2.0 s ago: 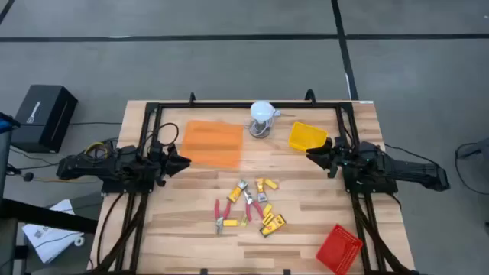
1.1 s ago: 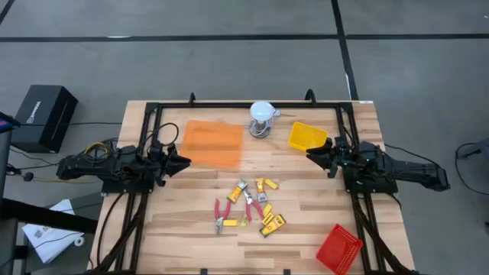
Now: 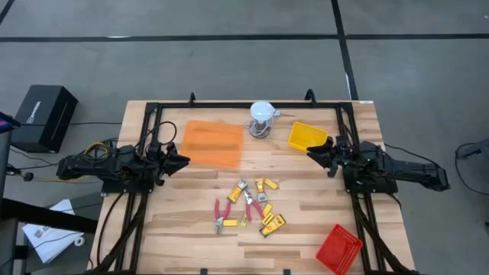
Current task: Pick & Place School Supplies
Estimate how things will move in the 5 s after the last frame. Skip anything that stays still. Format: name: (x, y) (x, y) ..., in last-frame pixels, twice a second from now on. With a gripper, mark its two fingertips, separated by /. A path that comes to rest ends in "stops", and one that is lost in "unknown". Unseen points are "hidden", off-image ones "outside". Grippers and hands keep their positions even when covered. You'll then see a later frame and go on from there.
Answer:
robot's left gripper: (190, 160)/(189, 163) (190, 156)/(189, 159) (194, 153)/(194, 156) (204, 166)/(204, 170) (229, 168)/(229, 173) (234, 177)/(236, 185) (234, 185)/(236, 192) (239, 188)/(241, 195) (238, 185)/(240, 192) (236, 186)/(239, 194) (237, 189)/(238, 192)
robot's right gripper: (306, 152)/(306, 148) (311, 152)/(310, 147) (316, 158)/(314, 150) (312, 157)/(311, 150) (296, 152)/(296, 143) (287, 160)/(287, 146) (286, 162)/(286, 148) (286, 165)/(286, 150) (287, 169)/(287, 153) stops

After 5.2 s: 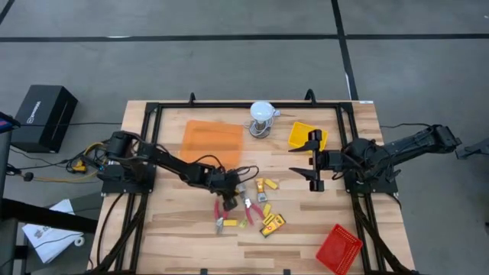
yellow razor scraper: (236, 192) (234, 168) (219, 144) (214, 139) (216, 134) (215, 135) (215, 135) (215, 135) (215, 135) (215, 135) hidden
yellow scraper with silver head: (261, 190) (261, 190) (261, 190) (261, 190) (261, 190) (261, 190) (261, 190) (261, 190) (261, 190) (264, 193) (251, 174)
robot's left gripper: (237, 191)/(238, 194) (237, 167)/(238, 170) (218, 139)/(220, 142) (215, 137)/(218, 144) (223, 142)/(224, 151) (239, 160)/(238, 168) (255, 174)/(251, 180) (260, 176)/(255, 181) (262, 181)/(257, 186) (268, 185)/(263, 189) (268, 188)/(266, 190)

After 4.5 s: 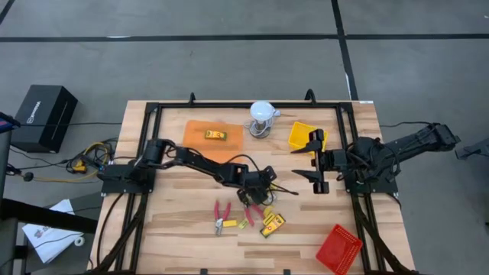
yellow scraper with silver head: (264, 193) (251, 174) (239, 154) (226, 143) (211, 144) (212, 153) hidden (212, 153) stops
robot's left gripper: (268, 185)/(263, 189) (268, 188)/(266, 190) (259, 158)/(258, 160) (212, 132)/(212, 135) (207, 137)/(208, 146) (229, 152)/(229, 161) (255, 186)/(255, 194) (269, 202)/(270, 212) (277, 213)/(278, 222) (278, 215)/(279, 224) (278, 218)/(279, 226)
robot's right gripper: (292, 171)/(291, 154) (292, 171)/(291, 155) (295, 170)/(293, 153) (293, 168)/(292, 151) (288, 167)/(288, 150) (287, 159)/(288, 143) (287, 153)/(289, 136) (285, 153)/(287, 137) (286, 156)/(287, 139) stops

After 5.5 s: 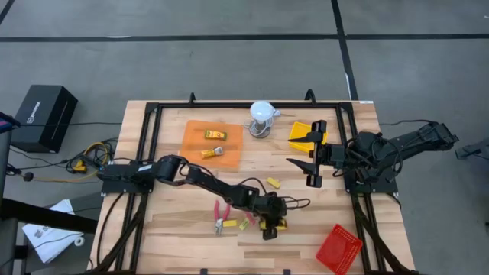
large yellow and black scraper: (274, 225) (280, 216) (274, 193) (251, 161) (210, 141) (209, 136) (221, 144) stops
robot's left gripper: (282, 223)/(282, 226) (292, 213)/(292, 215) (285, 190)/(285, 191) (263, 155)/(264, 156) (222, 133)/(222, 134) (218, 130)/(219, 131) (218, 125)/(221, 132) (231, 140)/(232, 146) (234, 174)/(234, 182) (220, 183)/(221, 189) (220, 189)/(221, 195)
robot's right gripper: (287, 159)/(288, 142) (287, 158)/(289, 141) (290, 155)/(292, 138) (290, 152)/(293, 136) (291, 152)/(293, 135) (291, 152)/(293, 135) (290, 152)/(293, 136) (289, 154)/(291, 138) (278, 168)/(279, 154) (262, 184)/(264, 173) (257, 193)/(259, 182)

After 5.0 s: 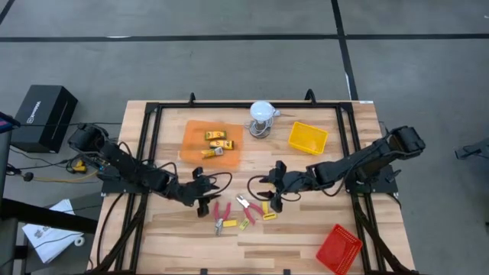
red-handled pliers: (250, 208) (250, 208) (250, 208) (250, 208) (250, 208) (249, 207) (248, 202) (265, 177) hidden hidden hidden
robot's right gripper: (257, 193)/(259, 182) (258, 198)/(261, 188) (258, 208)/(260, 198) (257, 209)/(260, 200) (254, 214)/(257, 204) (252, 207)/(253, 206) (247, 204)/(247, 203) (268, 173)/(269, 172) (297, 146)/(298, 145) (313, 135)/(313, 134) (318, 130)/(318, 129)

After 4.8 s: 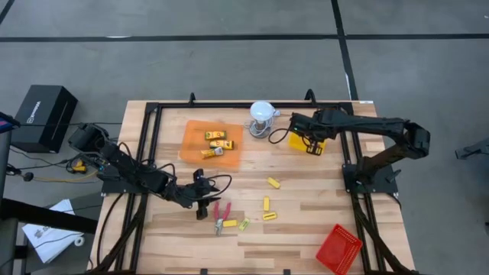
robot's left gripper: (220, 191)/(221, 198) (220, 191)/(221, 198) (220, 191)/(221, 198) (220, 191)/(221, 198) (220, 191)/(221, 198) (220, 191)/(221, 198) (218, 196)/(218, 203) (214, 202)/(211, 208) (217, 203)/(213, 207) (222, 201)/(218, 204) (226, 202)/(222, 204)
robot's right gripper: (317, 132)/(317, 130) (319, 129)/(319, 128) (316, 132)/(315, 130) (310, 132)/(310, 131) (310, 136)/(311, 127) (309, 134)/(309, 127) (274, 143)/(275, 136) (266, 167)/(265, 158) stops

